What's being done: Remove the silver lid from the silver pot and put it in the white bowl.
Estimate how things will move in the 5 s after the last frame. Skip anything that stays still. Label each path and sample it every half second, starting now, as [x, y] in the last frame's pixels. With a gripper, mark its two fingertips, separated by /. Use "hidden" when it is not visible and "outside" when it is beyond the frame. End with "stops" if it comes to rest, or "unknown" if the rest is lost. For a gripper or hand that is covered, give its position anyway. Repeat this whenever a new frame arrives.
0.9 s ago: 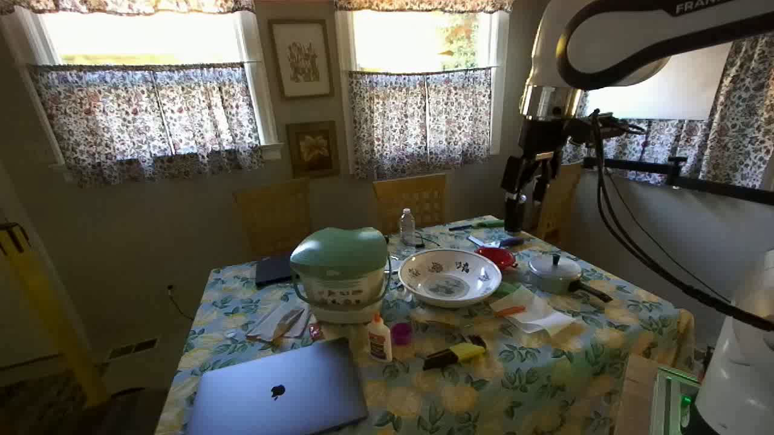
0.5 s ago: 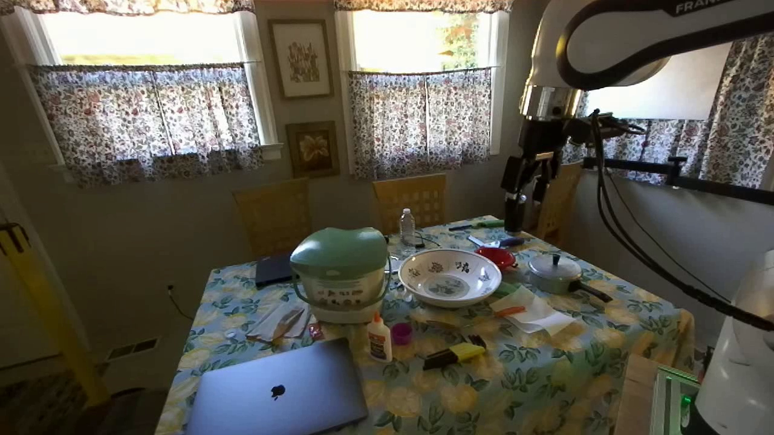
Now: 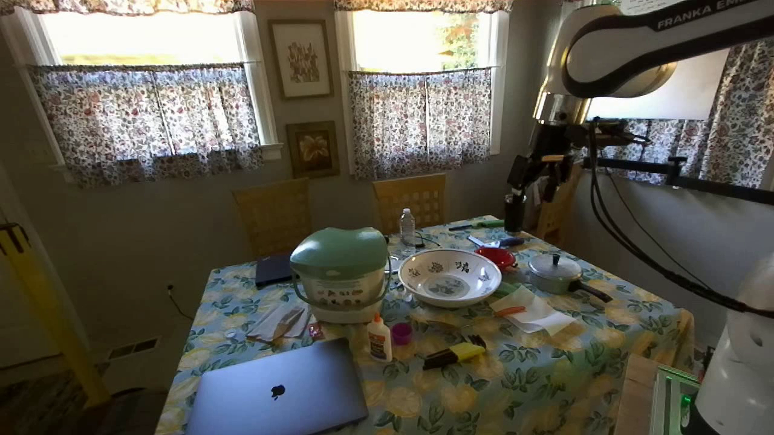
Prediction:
gripper: [547, 201]/[518, 205] [576, 229]/[543, 229] [584, 249]/[550, 247] [591, 256]/[558, 256] [592, 256]/[559, 255] [585, 257]/[553, 254] [579, 261]/[549, 255] [576, 260]/[552, 255] [567, 259]/[556, 257] [564, 258]/[556, 256] [568, 252]/[560, 251]

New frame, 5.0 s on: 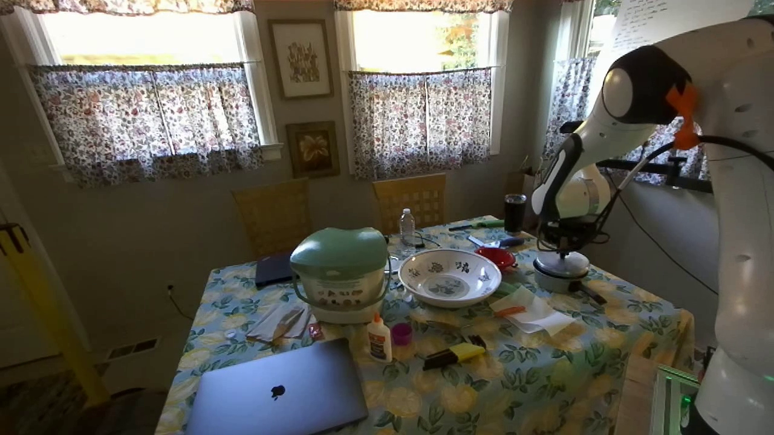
silver lid with black knob: [561, 262] [531, 254] [500, 245] [471, 237] [465, 242] [459, 248] [450, 261] [442, 269] [443, 277] stops
gripper: [568, 252]/[560, 251] [555, 230]/[548, 229] [512, 214]/[504, 213] [479, 228]/[472, 228] [478, 229]/[472, 229] [465, 239]/[458, 239] [457, 252]/[450, 252] [447, 259]/[441, 260] [448, 267]/[442, 268] stops

